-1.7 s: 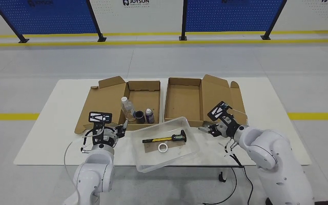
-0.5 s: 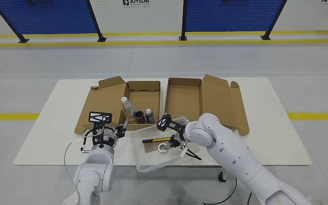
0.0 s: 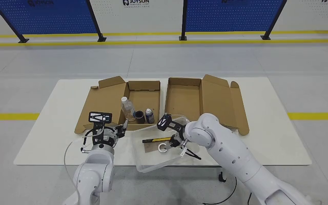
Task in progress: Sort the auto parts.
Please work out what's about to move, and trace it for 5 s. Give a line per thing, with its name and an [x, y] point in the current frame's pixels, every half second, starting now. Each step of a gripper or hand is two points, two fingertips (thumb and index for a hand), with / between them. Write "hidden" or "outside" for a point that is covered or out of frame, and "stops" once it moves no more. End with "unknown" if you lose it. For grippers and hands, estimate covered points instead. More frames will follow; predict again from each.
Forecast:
robot's right gripper: [166, 146]/[182, 126] [169, 145]/[190, 129] [174, 147]/[197, 133] [169, 151]/[186, 133] [168, 148]/[176, 139] [167, 146]/[175, 138] [168, 146]/[172, 141] [167, 147]/[171, 143] [167, 149]/[172, 143] [168, 145]/[169, 144] [165, 139]/[167, 138]

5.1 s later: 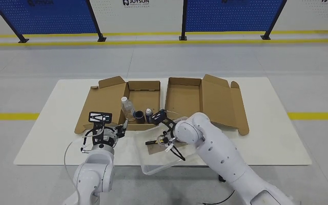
white tape roll: [162, 140] [165, 139] [180, 119] [192, 109] [200, 107] [198, 110] [197, 114] hidden [196, 116] [196, 116] hidden
robot's right gripper: [165, 137]/[167, 136] [167, 138]/[168, 137] [176, 121]/[178, 120] [201, 104]/[203, 104] [205, 106]/[206, 106] [203, 108]/[205, 108] [198, 111]/[204, 110] [190, 103]/[199, 99] [172, 132]/[187, 117] [172, 145]/[188, 127] [172, 143]/[182, 128]

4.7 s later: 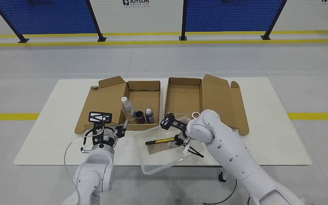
black and yellow caliper: [170, 139] [170, 140] [170, 140] [169, 140] [168, 141] [168, 142] [167, 142] [165, 141] [162, 138] [159, 131] [166, 118]
robot's right gripper: [171, 146]/[186, 127] [172, 141]/[181, 128] [171, 143]/[180, 129] [173, 142]/[180, 132] [172, 144]/[178, 134] [172, 144]/[178, 133] [173, 144]/[176, 137] [171, 144]/[174, 137] [167, 140]/[171, 133] [162, 136]/[166, 130] [164, 133]/[169, 128]

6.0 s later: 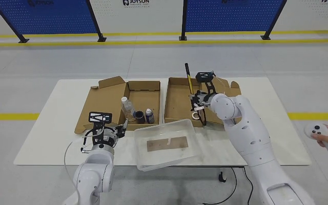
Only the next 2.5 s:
black and yellow caliper: [191, 89] [186, 92] [182, 96] [177, 103] stops
human hand: [312, 135]/[323, 125] [302, 142]/[313, 133] [299, 145]/[310, 135] [307, 139]/[318, 130] outside outside
robot's right gripper: [192, 95]/[199, 95] [187, 95]/[193, 96] [183, 101]/[189, 103] [178, 96]/[199, 101] [190, 86]/[210, 90] [208, 104]/[230, 106]

